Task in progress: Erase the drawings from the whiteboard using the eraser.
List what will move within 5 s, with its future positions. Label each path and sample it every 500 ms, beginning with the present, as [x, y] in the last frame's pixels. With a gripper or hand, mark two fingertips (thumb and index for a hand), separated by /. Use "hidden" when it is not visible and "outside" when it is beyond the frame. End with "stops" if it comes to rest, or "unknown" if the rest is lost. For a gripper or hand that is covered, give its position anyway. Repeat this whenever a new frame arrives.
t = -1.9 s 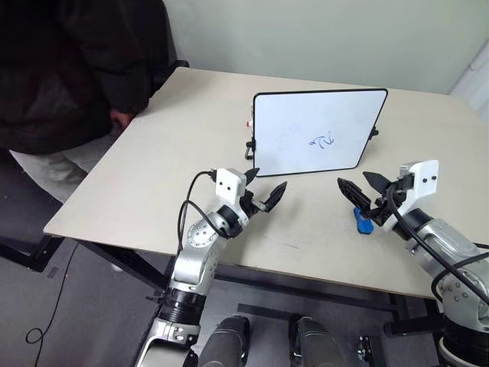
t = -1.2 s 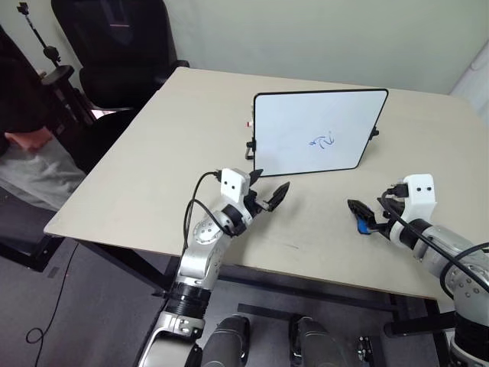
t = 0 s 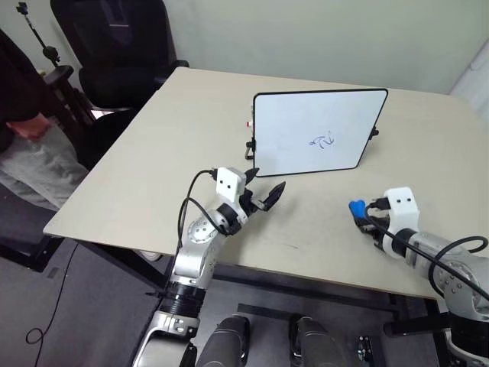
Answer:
blue whiteboard eraser: [360, 213] [341, 193] [323, 173] [308, 156] [314, 136] [313, 149] [314, 155] [324, 133] [327, 131] [327, 137] [328, 142]
right gripper: [354, 218]/[366, 214] [335, 198]/[347, 195] [317, 179]/[329, 175] [302, 162]/[314, 159] [308, 142]/[319, 140] [307, 155]/[318, 153] [308, 160]/[319, 159] [317, 138]/[329, 137] [319, 136]/[330, 135] [320, 142]/[331, 141] [320, 148]/[332, 146]
human hand: [50, 125]/[37, 141] [46, 129]/[34, 144] [43, 133]/[30, 147] [37, 135]/[24, 149] outside outside outside outside outside outside outside

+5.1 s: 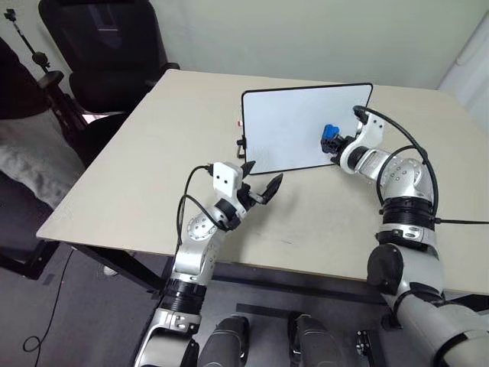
blue whiteboard eraser: [329, 137] [326, 124] [320, 118] [345, 121] [306, 124] [321, 104] [303, 118] [279, 135] [318, 122] [335, 125] [356, 174]
right gripper: [322, 141]/[333, 141] [318, 129]/[330, 128] [313, 124]/[325, 122] [336, 126]/[348, 125] [298, 131]/[309, 129] [313, 112]/[325, 110] [296, 126]/[307, 124] [274, 143]/[285, 141] [311, 129]/[322, 128] [327, 132]/[338, 131] [349, 180]/[361, 178]
human hand: outside outside outside outside [11, 176]/[6, 182] [18, 172]/[9, 185] [28, 166]/[18, 180] [40, 159]/[29, 173] [6, 192]/[3, 203] [35, 161]/[34, 174] [28, 155]/[26, 167]

